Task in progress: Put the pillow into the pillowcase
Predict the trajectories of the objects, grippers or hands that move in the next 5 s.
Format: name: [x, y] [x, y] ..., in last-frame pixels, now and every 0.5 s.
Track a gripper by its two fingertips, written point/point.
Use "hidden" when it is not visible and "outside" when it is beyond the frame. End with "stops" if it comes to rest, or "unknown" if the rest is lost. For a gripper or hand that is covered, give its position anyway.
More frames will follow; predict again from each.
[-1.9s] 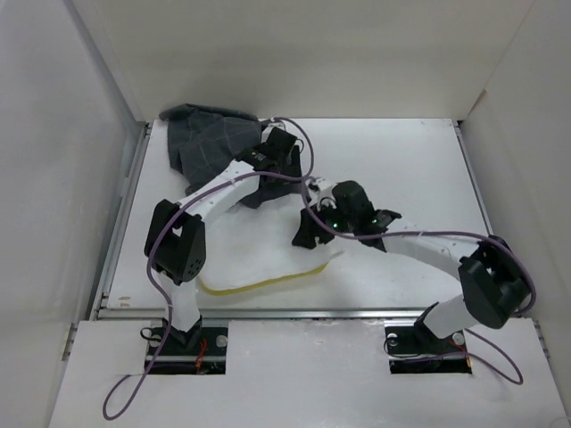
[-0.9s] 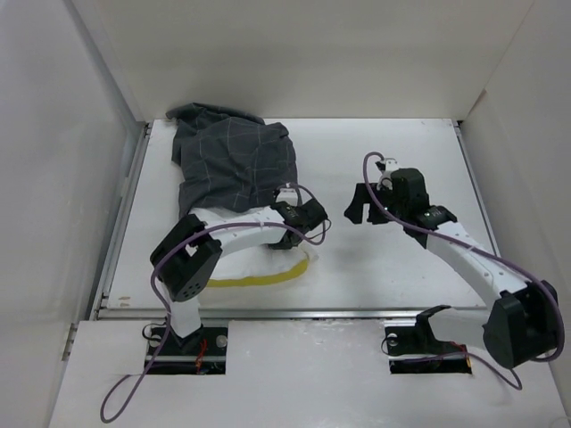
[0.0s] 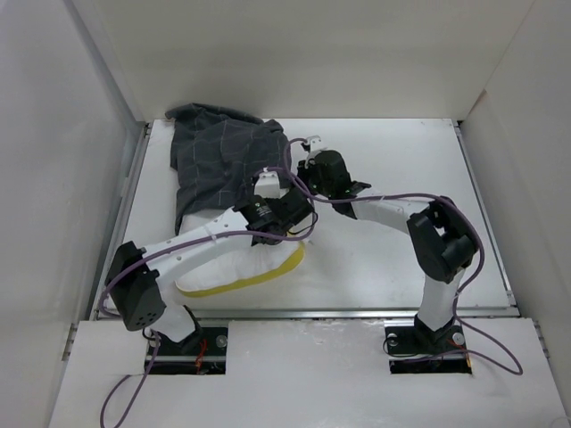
white pillow with yellow edge: [237, 212] [266, 186] [295, 181] [314, 185] [321, 185] [332, 182] [345, 183] [344, 185] stops
dark grey checked pillowcase: [228, 160] [262, 150] [308, 154] [343, 164] [352, 165] [361, 163] [371, 167] [368, 168] [368, 169] [369, 169] [360, 169]
robot's left gripper: [264, 230]/[266, 230] [282, 199]/[284, 198] [290, 202]/[307, 198] [237, 218]/[268, 203] [208, 199]/[231, 178] [246, 178]/[247, 177] [258, 178]/[259, 177] [256, 183]/[257, 183] [255, 185]/[257, 185] [257, 186]/[258, 185] [273, 191]/[274, 191]
robot's right gripper: [292, 184]/[292, 184] [322, 212]/[322, 212] [333, 256]/[343, 252] [327, 223]/[347, 216] [283, 158]/[302, 148] [282, 152]/[282, 152] [280, 136]/[289, 130] [306, 150]/[323, 141] [298, 151]/[317, 140] [313, 149]/[313, 149] [269, 163]/[269, 163]

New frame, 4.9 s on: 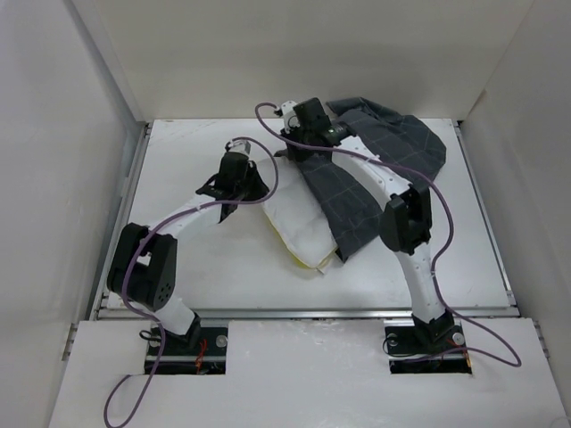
white pillow with yellow edge: [350, 186] [325, 191] [328, 185] [331, 186] [331, 186] [331, 183] [330, 182] [331, 176] [341, 166] [344, 173] hidden
dark grey checked pillowcase: [370, 169] [328, 169] [340, 169] [340, 172] [340, 171] [340, 166] [339, 163] [340, 161] [349, 168] [350, 174] [351, 180]
robot's left gripper: [267, 189]/[268, 189] [275, 186]/[276, 185] [252, 197]/[273, 181] [227, 226]/[250, 210] [281, 257]/[307, 262] [305, 248]/[316, 250] [309, 239]/[310, 240] [310, 232]/[311, 232] [333, 181]/[333, 181] [275, 237]/[305, 228] [238, 210]/[268, 196]
robot's right gripper: [288, 158]/[288, 158] [258, 159]/[258, 159] [258, 193]/[269, 183] [318, 202]/[345, 192] [347, 260]/[375, 258] [348, 242]/[367, 242] [359, 230]/[379, 232] [349, 223]/[349, 223] [335, 243]/[335, 243] [328, 254]/[346, 241] [317, 236]/[344, 229]

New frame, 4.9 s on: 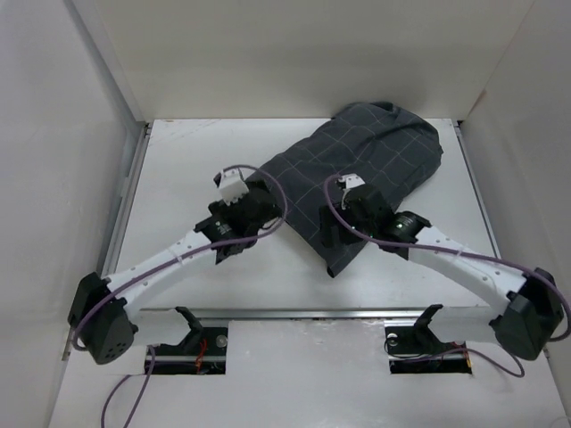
white pillow with yellow edge: hidden hidden hidden hidden hidden hidden [353, 185] [353, 185] [341, 181] [330, 186] [326, 190]
dark grey checked pillowcase: [351, 178] [353, 191] [355, 204] [356, 211] [356, 207] [354, 184] [353, 180] [352, 181] [342, 180] [331, 183] [326, 185]
robot's left gripper: [238, 217]/[269, 203] [253, 171]/[274, 165] [292, 243]/[304, 244] [267, 281]/[299, 285] [289, 289]/[317, 297] [302, 256]/[303, 256] [309, 235]/[310, 235] [310, 237]/[311, 238] [270, 184]/[271, 184] [249, 201]/[250, 200] [245, 205]/[246, 204]
robot's right gripper: [318, 237]/[345, 229] [313, 230]/[341, 228] [367, 221]/[396, 229] [353, 255]/[378, 252] [350, 272]/[377, 276] [346, 223]/[375, 228] [357, 238]/[357, 238] [354, 250]/[377, 250] [346, 257]/[375, 255] [328, 265]/[355, 257] [339, 277]/[367, 272]

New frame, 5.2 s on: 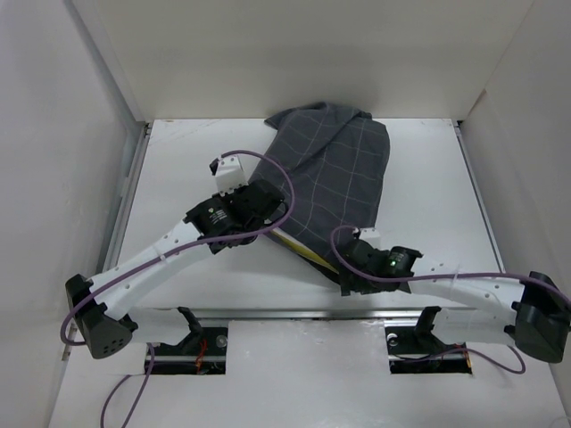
dark grey checked pillowcase: [326, 185] [323, 184] [331, 158] [322, 154] [295, 176] [275, 206] [255, 235] [280, 221] [313, 197] [323, 191] [323, 191]
robot's left gripper: [243, 205]/[244, 205] [238, 201]/[239, 200] [217, 67]/[218, 66] [203, 68]/[204, 68] [127, 127]/[159, 104] [91, 151]/[117, 120] [148, 201]/[174, 177] [163, 187]/[190, 166] [183, 171]/[212, 155] [200, 181]/[229, 166] [226, 233]/[244, 225]
robot's right gripper: [345, 289]/[374, 285] [356, 257]/[356, 257] [481, 94]/[481, 94] [440, 90]/[440, 90] [237, 194]/[241, 184] [249, 210]/[267, 180] [305, 192]/[329, 185] [313, 182]/[313, 182] [371, 148]/[394, 153] [398, 136]/[427, 140] [391, 161]/[419, 166]

